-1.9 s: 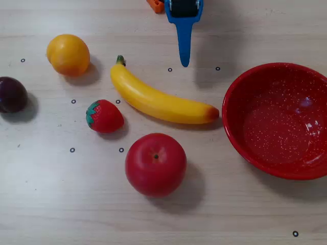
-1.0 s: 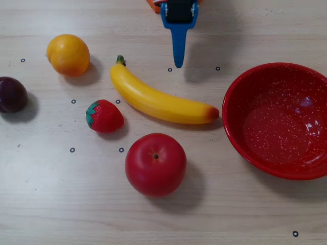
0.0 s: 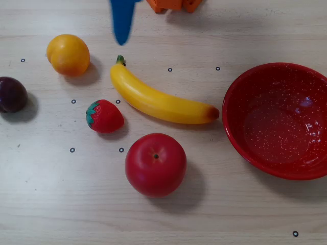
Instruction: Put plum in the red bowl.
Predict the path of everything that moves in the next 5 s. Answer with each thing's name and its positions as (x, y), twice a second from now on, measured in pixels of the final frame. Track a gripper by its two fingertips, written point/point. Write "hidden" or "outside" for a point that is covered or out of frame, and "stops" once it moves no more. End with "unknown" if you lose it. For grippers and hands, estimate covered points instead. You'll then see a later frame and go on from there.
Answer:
blue gripper: (121, 44)/(123, 39) (39, 40)/(45, 37) outside (0, 64)/(0, 46) (0, 75)/(6, 53) (0, 86)/(11, 59) (0, 100)/(18, 66) (0, 121)/(16, 76) (0, 130)/(12, 81) stops

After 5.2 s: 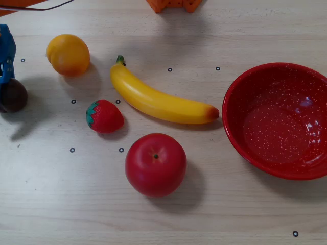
dark purple plum: (9, 95) (9, 95) (7, 90) (6, 85) (61, 56) (155, 13) (230, 28) (261, 71) (293, 114) (284, 106) (287, 110)
blue gripper: (0, 128)/(11, 83) (0, 122)/(11, 83) (0, 116)/(9, 78) (0, 110)/(7, 73) (51, 75)/(63, 48) (135, 22)/(157, 8) (225, 27)/(228, 21) (267, 73)/(245, 55) (310, 119)/(262, 89) (305, 114)/(279, 97) (188, 61)/(187, 55)

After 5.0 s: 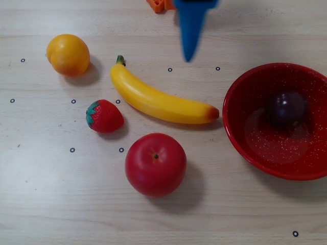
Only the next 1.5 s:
blue gripper: (188, 61)/(187, 55) (171, 57)/(171, 52) (169, 67)/(170, 60) (169, 67)/(170, 60)

